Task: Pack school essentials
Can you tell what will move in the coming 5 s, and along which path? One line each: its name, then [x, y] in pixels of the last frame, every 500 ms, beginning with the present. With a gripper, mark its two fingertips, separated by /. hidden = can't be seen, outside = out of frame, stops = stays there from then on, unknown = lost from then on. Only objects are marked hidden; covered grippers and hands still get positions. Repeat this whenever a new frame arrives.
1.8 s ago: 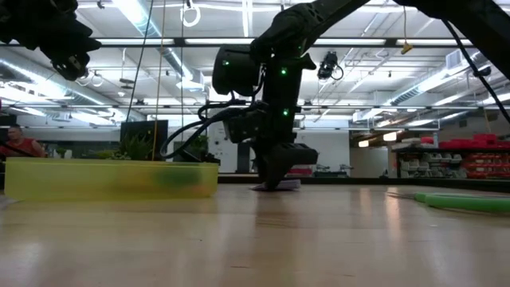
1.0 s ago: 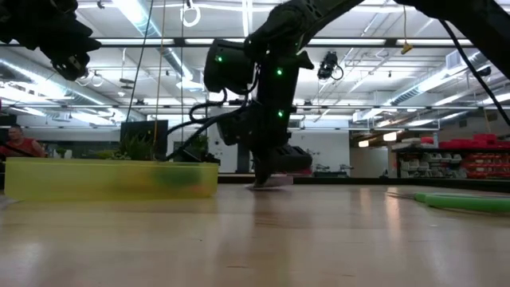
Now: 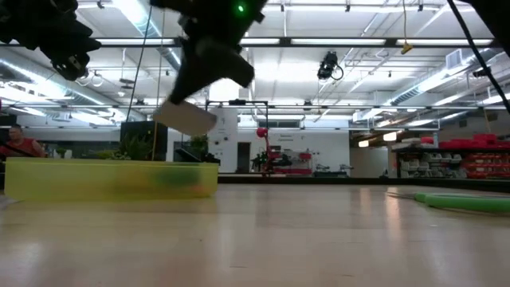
flat white eraser: [185, 118] [124, 116] [73, 102] [81, 130] [91, 172] [76, 191] stops
translucent yellow pencil box: [112, 179] [112, 179] [112, 179] [112, 179] [122, 179] stops
robot's left gripper: [99, 47]/[91, 35] [99, 47]/[91, 36] [102, 53]/[95, 42] [104, 53]/[98, 43] stops
robot's right gripper: [177, 103]/[177, 103] [117, 91]/[117, 91] [60, 72]/[60, 72] [67, 103]/[67, 103] [94, 136]/[94, 136] [80, 155]/[94, 148] [128, 114]/[139, 110] [237, 115]/[245, 116] [345, 136]/[354, 138] [450, 181]/[459, 179] [479, 188]/[487, 184]

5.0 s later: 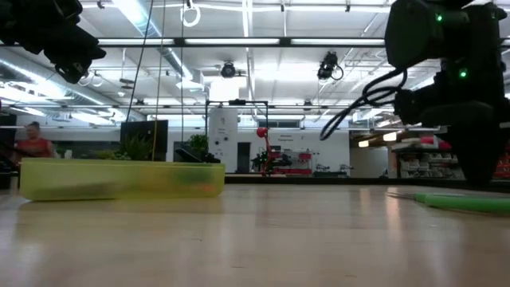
small red block: hidden [454, 188] [453, 188] [427, 179] [373, 160] [317, 145] [257, 142] [198, 139] [174, 159] [173, 182] [172, 191]
robot's right gripper: [479, 188]/[487, 184] [476, 202]/[485, 199] [474, 201]/[476, 200] [448, 187]/[449, 187] [398, 165]/[400, 165] [327, 152]/[329, 152] [258, 148]/[259, 148] [199, 135]/[200, 135] [190, 162]/[190, 161] [192, 163]/[191, 161] [197, 139]/[197, 138]

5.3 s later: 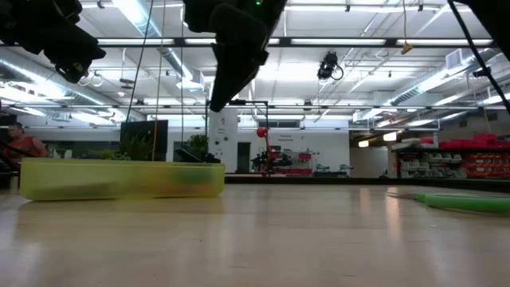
green-handled scissors: [457, 201] [457, 201] [457, 201] [457, 202] [455, 202] [449, 202] [446, 202] [441, 190] [404, 167] [337, 150] [264, 129]
robot's left gripper: [104, 56]/[97, 46] [116, 51]/[110, 42] [129, 50]/[123, 44] [120, 40]/[114, 37] [114, 52]/[107, 48] [107, 53]/[99, 49] [107, 56]/[98, 53] [106, 56]/[98, 53] [107, 56]/[98, 53] [107, 57]/[98, 53] [112, 55]/[101, 49]
robot's right gripper: [215, 110]/[216, 111] [296, 141]/[307, 144] [387, 179]/[408, 177] [419, 177]/[444, 172] [419, 206]/[447, 203] [422, 206]/[444, 203] [422, 207]/[435, 205] [413, 197]/[426, 196] [365, 165]/[379, 169] [300, 143]/[314, 149] [245, 118]/[256, 126]

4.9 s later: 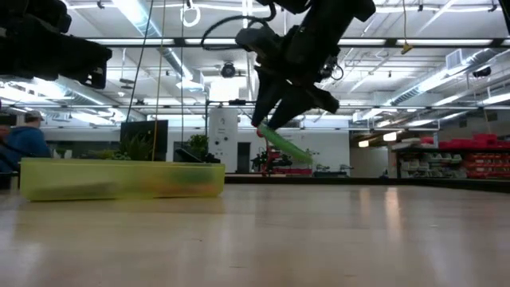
green-handled scissors: [278, 140] [208, 82] [175, 39] [153, 26] [157, 26] [156, 23] [155, 20] [154, 17] [155, 18] [156, 26] [153, 56]
robot's left gripper: [111, 58]/[101, 54] [119, 34]/[110, 28] [132, 51]/[126, 43] [147, 67]/[138, 53] [161, 62]/[153, 51] [169, 52]/[162, 41] [172, 42]/[166, 32] [174, 34]/[169, 26] [173, 35]/[169, 29] [173, 38]/[169, 31] [166, 75]/[162, 70]
robot's right gripper: [256, 126]/[268, 133] [197, 63]/[206, 73] outside/[174, 2] outside/[157, 8] outside/[157, 6] outside/[157, 6] outside outside outside outside/[162, 11] [184, 15]/[192, 33]

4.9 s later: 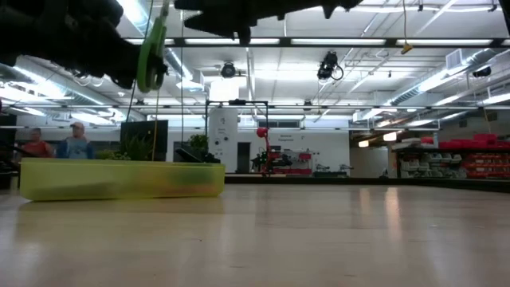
green-handled scissors: [154, 46] [147, 89] [137, 117] [125, 148] [122, 164] [121, 173] [117, 179] [113, 185] [109, 189] stops
robot's left gripper: [169, 65]/[165, 59] [155, 108]/[151, 103] [136, 141]/[133, 137] [106, 169]/[102, 166] [87, 189]/[80, 187] [85, 190]/[78, 188] [87, 188]/[74, 184] [94, 168]/[79, 160] [119, 108]/[106, 98] [123, 63]/[112, 52] [119, 26]/[111, 17]
robot's right gripper: [173, 4]/[182, 22] [223, 36]/[230, 47] [252, 15]/[262, 24] [259, 12]/[270, 18] [259, 13]/[270, 18] [258, 12]/[269, 18] [258, 12]/[268, 18] [260, 15]/[270, 21] [259, 24]/[267, 29] [293, 15]/[295, 25] [345, 15]/[343, 24]

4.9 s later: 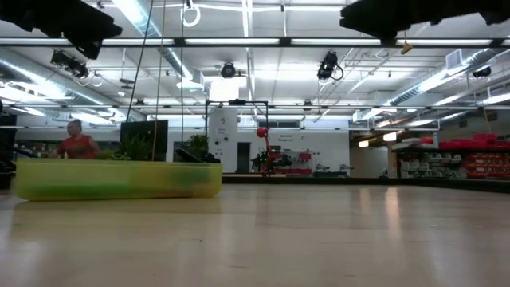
robot's left gripper: [122, 34]/[114, 25] [110, 17]/[104, 9] [118, 34]/[115, 30] [102, 24]/[98, 21] stops
robot's right gripper: [338, 13]/[337, 23] [376, 12]/[371, 22] [390, 28]/[387, 32] [387, 34]/[385, 37] stops

